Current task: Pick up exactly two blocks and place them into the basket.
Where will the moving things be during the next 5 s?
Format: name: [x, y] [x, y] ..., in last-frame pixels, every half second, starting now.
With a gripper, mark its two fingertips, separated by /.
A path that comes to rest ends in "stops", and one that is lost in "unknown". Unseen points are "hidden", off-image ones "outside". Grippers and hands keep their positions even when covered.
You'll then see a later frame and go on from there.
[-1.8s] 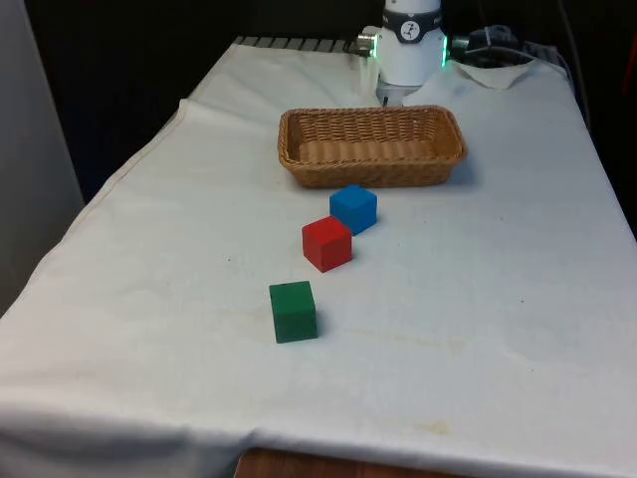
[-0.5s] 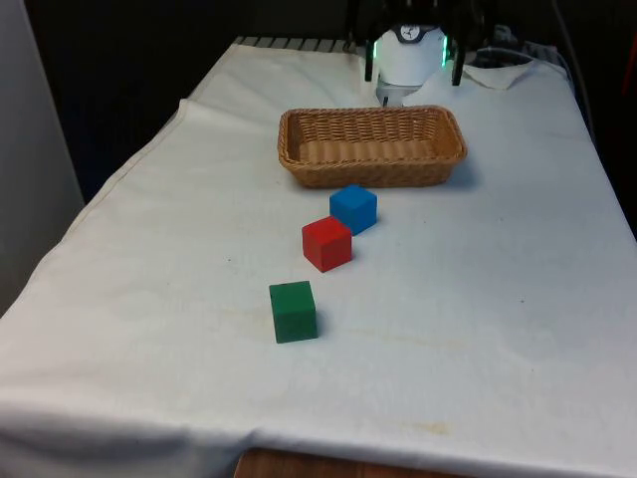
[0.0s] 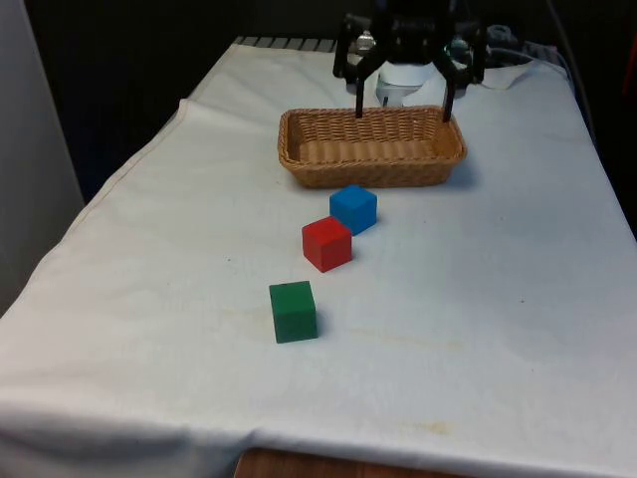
green cube block: [294, 312] [294, 312] [294, 312] [294, 312] [294, 312] [294, 312] [294, 312] [296, 312] [299, 312] [297, 284] [297, 263]
black two-finger gripper: [358, 116]/[446, 122] [339, 169]/[426, 175] [322, 217]/[409, 222] [309, 256]/[394, 257] [296, 282]/[378, 280] [281, 297]/[362, 293] [266, 312]/[346, 306] [265, 320]/[334, 315] [275, 323]/[326, 320] [273, 296]/[323, 294] [271, 274]/[322, 274]

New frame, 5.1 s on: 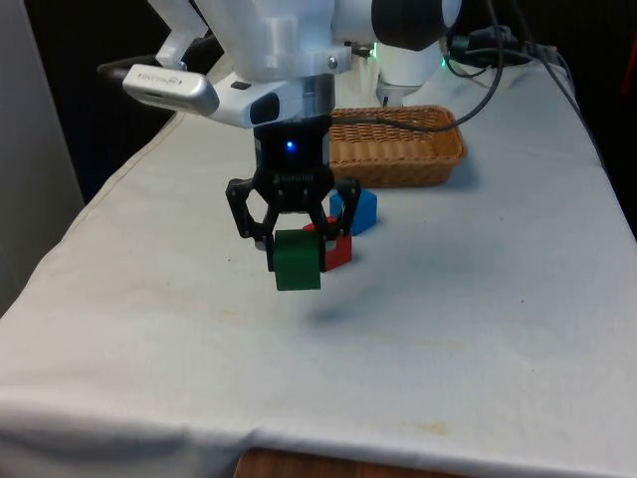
green cube block: [297, 260] [306, 243] [306, 222] [306, 201] [306, 180] [314, 163] [325, 151] [337, 148] [339, 134] [330, 122] [326, 121]
black two-finger gripper: [271, 270]/[322, 271] [281, 254]/[331, 254] [281, 232]/[331, 231] [282, 211]/[330, 209] [283, 189]/[329, 186] [291, 171]/[338, 168] [302, 157]/[349, 155] [315, 153]/[361, 150] [317, 140]/[362, 136] [310, 127]/[351, 123] [307, 127]/[347, 124]

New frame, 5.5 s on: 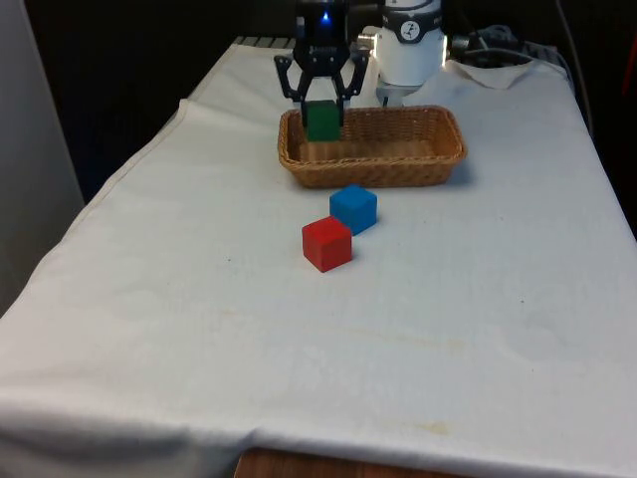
green cube block: [322, 121] [327, 126] [332, 132] [329, 142] stops
black two-finger gripper: [305, 126]/[342, 125] [309, 131]/[346, 130] [314, 136]/[350, 135] [304, 131]/[359, 127] [313, 125]/[370, 119] [335, 119]/[394, 112] [361, 115]/[422, 105] [381, 120]/[443, 110] [390, 131]/[453, 122] [383, 145]/[449, 136] [367, 157]/[433, 152]

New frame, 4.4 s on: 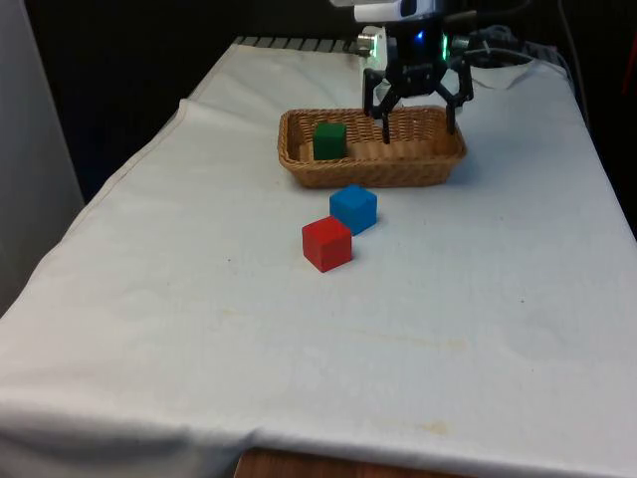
blue cube block: [353, 209] [353, 209] [353, 209] [353, 209] [353, 209] [353, 209] [355, 208] [356, 203] [351, 179] [360, 144] [374, 114]
black two-finger gripper: [386, 142]/[452, 133] [370, 153]/[436, 147] [354, 172]/[420, 169] [341, 183]/[407, 182] [331, 192]/[396, 194] [325, 200]/[387, 205] [326, 208]/[379, 214] [331, 207]/[373, 211] [327, 182]/[368, 186] [336, 149]/[378, 150] [350, 120]/[392, 118]

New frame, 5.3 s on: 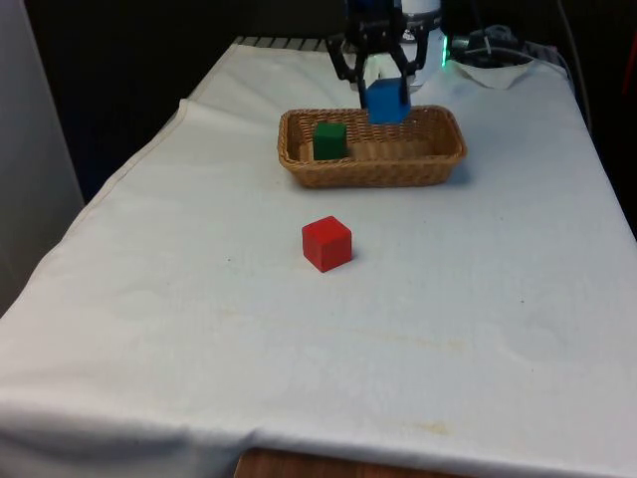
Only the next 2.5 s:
blue cube block: [387, 101] [416, 104] [435, 121] [434, 137] [428, 148] [430, 148]
black two-finger gripper: [363, 108]/[405, 103] [394, 111]/[435, 106] [414, 126]/[453, 122] [415, 144]/[453, 141] [403, 150]/[453, 149] [397, 146]/[459, 146]

